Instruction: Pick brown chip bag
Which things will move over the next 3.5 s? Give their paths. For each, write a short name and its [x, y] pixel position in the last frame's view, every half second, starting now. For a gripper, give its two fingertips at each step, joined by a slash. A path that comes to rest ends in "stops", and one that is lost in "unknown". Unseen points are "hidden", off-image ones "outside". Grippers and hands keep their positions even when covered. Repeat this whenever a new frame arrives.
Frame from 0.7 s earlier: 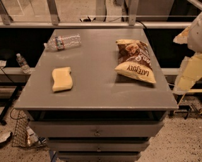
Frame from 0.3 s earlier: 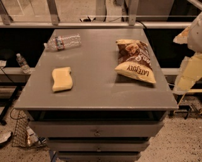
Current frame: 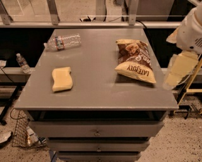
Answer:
brown chip bag: [135, 61] [135, 61] [135, 61] [135, 61] [134, 61] [133, 59] [132, 54] [130, 50]
robot gripper: [167, 88]/[167, 41] [146, 78]/[156, 42] [134, 72]/[150, 47] [129, 70]/[146, 54] [126, 71]/[144, 61] [127, 69]/[138, 62] [126, 62]/[134, 57] [125, 56]/[132, 51]

